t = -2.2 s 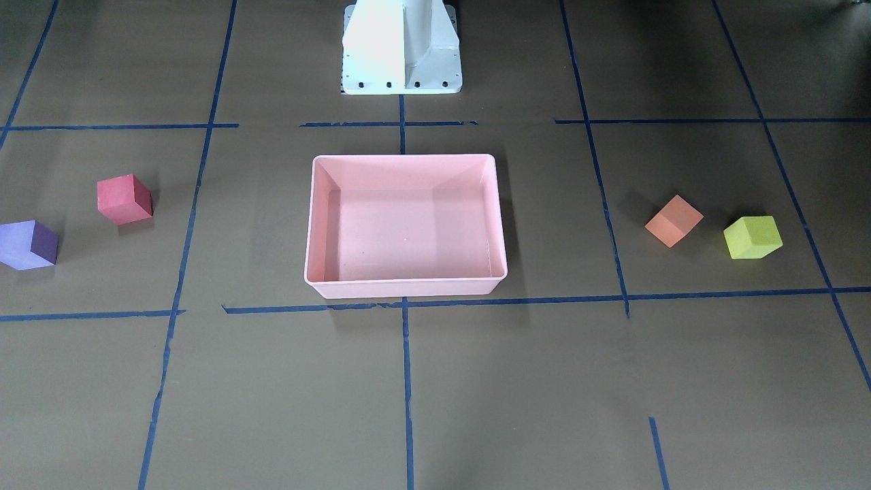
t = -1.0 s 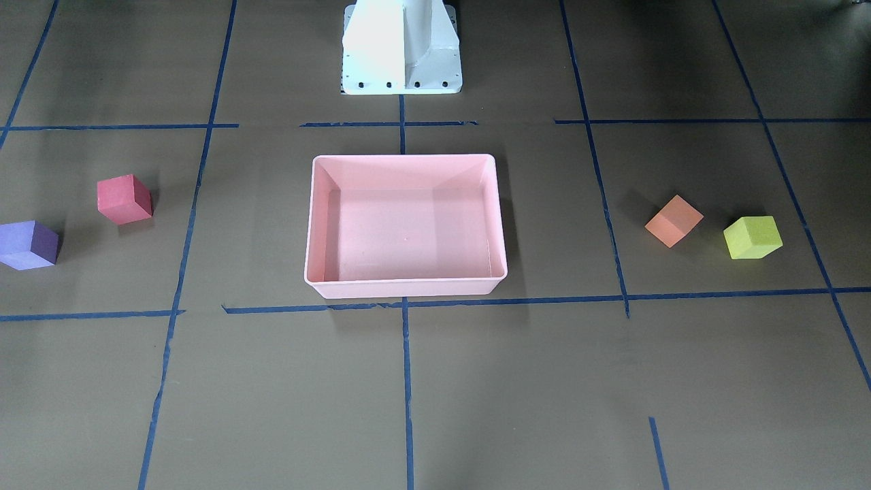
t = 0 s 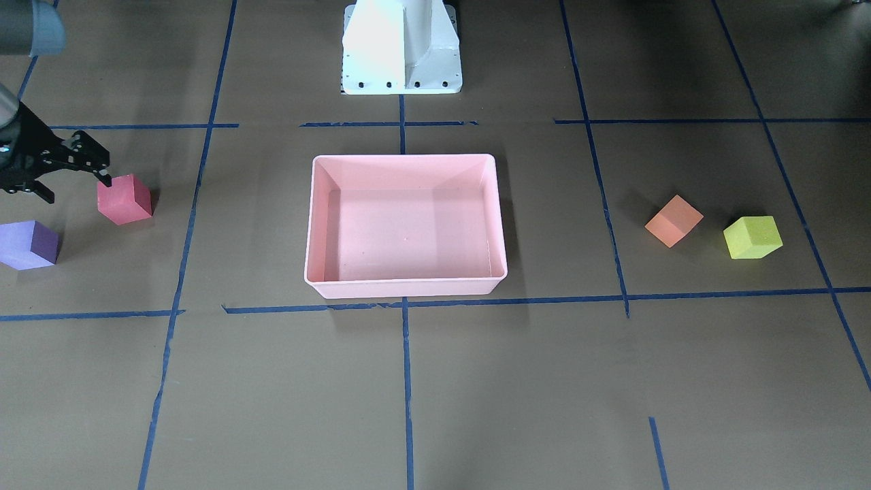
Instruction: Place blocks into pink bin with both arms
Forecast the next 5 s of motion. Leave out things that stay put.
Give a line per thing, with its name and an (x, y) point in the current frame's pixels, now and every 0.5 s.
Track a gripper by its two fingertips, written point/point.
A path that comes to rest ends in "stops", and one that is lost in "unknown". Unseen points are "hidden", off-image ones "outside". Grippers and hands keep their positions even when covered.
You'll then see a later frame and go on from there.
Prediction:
red block: (125, 199) (125, 199) (127, 199) (130, 200) (166, 203) (228, 208) (314, 192) (348, 206) (369, 223) stops
robot's left gripper: outside outside outside outside outside outside outside/(870, 118) outside/(869, 118) outside/(867, 119) outside/(870, 137) outside/(866, 186)
robot's right gripper: (119, 184)/(67, 199) (135, 186)/(85, 201) (151, 193)/(103, 208) (156, 197)/(117, 209) (167, 196)/(134, 207) (246, 210)/(210, 216) (339, 192)/(302, 193) (399, 188)/(364, 187) (407, 182)/(356, 180) (381, 197)/(326, 198) (274, 230)/(211, 240)

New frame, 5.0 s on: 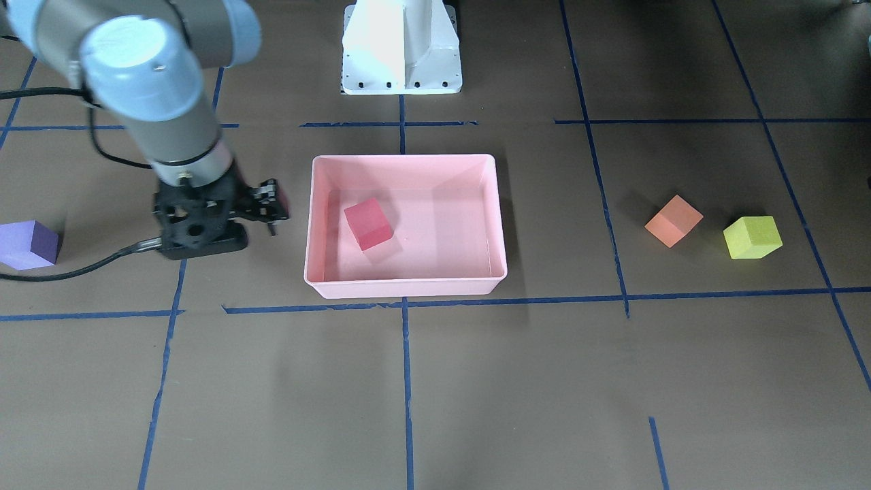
yellow block: (753, 237) (753, 237) (753, 237) (752, 237) (748, 238) (744, 239) (726, 237) (643, 223) (559, 208) (497, 204) (461, 214)
robot's left gripper: outside/(868, 183) (856, 211)/(808, 207) (808, 218)/(764, 218) (783, 221)/(741, 222) (770, 225)/(730, 226) (760, 233)/(729, 234) (736, 234)/(711, 230) (685, 229)/(657, 226) (546, 204)/(517, 207) (455, 182)/(422, 193) (450, 178)/(404, 194)
robot's right gripper: (283, 228)/(220, 237) (110, 237)/(41, 263) (18, 217)/outside (13, 210)/outside (12, 206)/outside (12, 205)/outside (12, 200)/outside (11, 196)/outside stops

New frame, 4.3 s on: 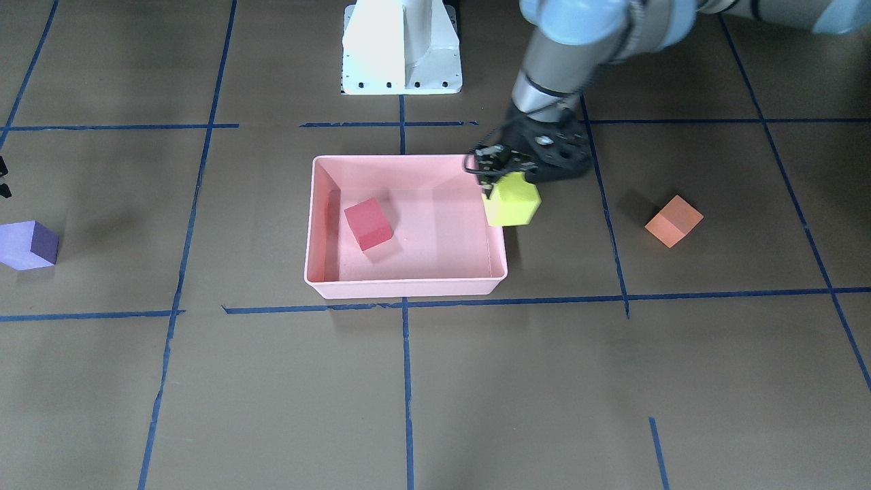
yellow block: (512, 200) (476, 210) (441, 220) (415, 227) stops
purple block: (27, 245) (27, 245) (27, 245) (27, 245) (26, 245) (29, 249) (54, 255) (97, 261) (165, 256) (263, 237) (346, 223)
robot's left gripper: (479, 185)/(452, 192) (450, 178)/(404, 193) (452, 179)/(407, 195) (455, 180)/(409, 196) (454, 180)/(409, 195) (454, 179)/(408, 194) (467, 176)/(419, 187) (531, 169)/(480, 167) (628, 185)/(575, 174) (724, 191)/(670, 174) (758, 188)/(705, 169)
robot's right gripper: (7, 194)/outside (7, 194)/outside (4, 201)/outside (35, 229)/outside (43, 228)/outside (52, 234)/(12, 245) (70, 238)/(36, 251) (107, 247)/(71, 260) (186, 245)/(149, 257) (285, 226)/(249, 235) (369, 202)/(334, 208)

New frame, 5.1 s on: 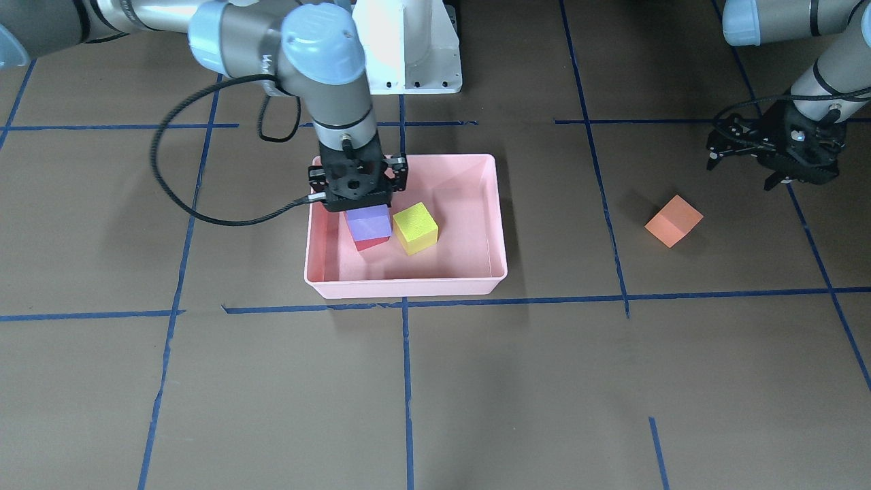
purple block: (367, 219) (380, 242) (389, 259) stops
orange block: (674, 220) (674, 220) (674, 220) (674, 220) (674, 220) (670, 220) (663, 221) (646, 227) (595, 229) (511, 204) (472, 200)
robot's left gripper: (761, 187)/(709, 169) (762, 189)/(711, 170) (745, 209)/(698, 185) (717, 218)/(673, 194) (703, 218)/(662, 195) (695, 224)/(655, 201) (676, 230)/(645, 211) (654, 237)/(624, 219) (609, 233)/(572, 221) (531, 201)/(490, 199) (515, 180)/(461, 178)
robot's right gripper: (385, 202)/(350, 208) (409, 202)/(357, 210) (388, 203)/(334, 213) (369, 196)/(315, 207) (363, 194)/(309, 205) (359, 194)/(306, 204) (355, 196)/(301, 205) (342, 196)/(287, 207) (282, 204)/(225, 220) (197, 212)/(138, 234) (137, 212)/(75, 236)

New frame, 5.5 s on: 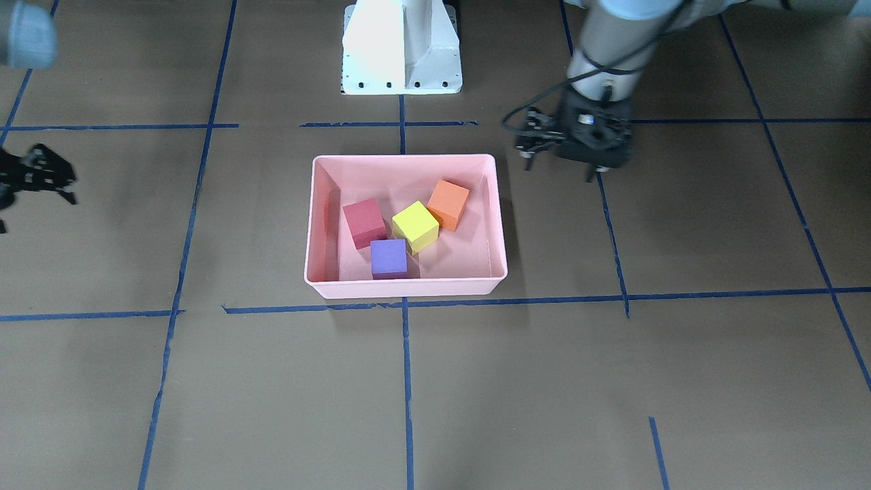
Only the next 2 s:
robot's left gripper: (600, 183)/(545, 171) (758, 199)/(699, 179) outside/(847, 173) outside outside
robot's right gripper: (61, 199)/outside outside outside stops

